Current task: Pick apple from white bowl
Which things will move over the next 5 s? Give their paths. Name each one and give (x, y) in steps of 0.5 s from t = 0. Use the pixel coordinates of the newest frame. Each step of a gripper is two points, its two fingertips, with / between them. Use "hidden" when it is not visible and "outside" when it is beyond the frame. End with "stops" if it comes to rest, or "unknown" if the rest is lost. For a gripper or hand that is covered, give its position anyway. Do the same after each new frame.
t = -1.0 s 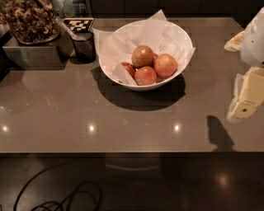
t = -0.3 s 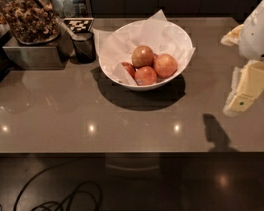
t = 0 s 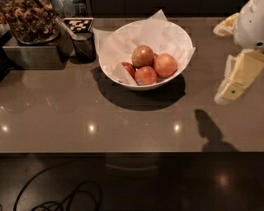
robot gripper: (219, 101)/(215, 30) (190, 86)/(186, 21) (180, 82)/(176, 19) (172, 70)/(173, 13) (165, 59)/(170, 6) (158, 53)/(161, 12) (151, 48)/(153, 17) (154, 51)/(158, 21) (158, 55)/(164, 25) (161, 61)/(167, 33) (162, 69)/(169, 42)

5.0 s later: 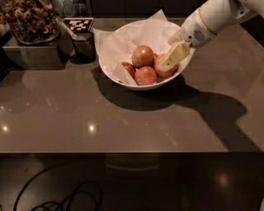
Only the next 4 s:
red-yellow apple: (165, 66) (165, 66) (165, 66) (165, 66) (165, 66) (165, 65) (164, 66) (162, 57) (159, 40)
robot gripper: (162, 69)/(169, 42) (158, 72)/(164, 44) (157, 71)/(163, 43) (157, 75)/(162, 49) (156, 78)/(161, 52) (156, 78)/(161, 55) (157, 77)/(160, 56) (156, 69)/(158, 47) (153, 54)/(156, 31)

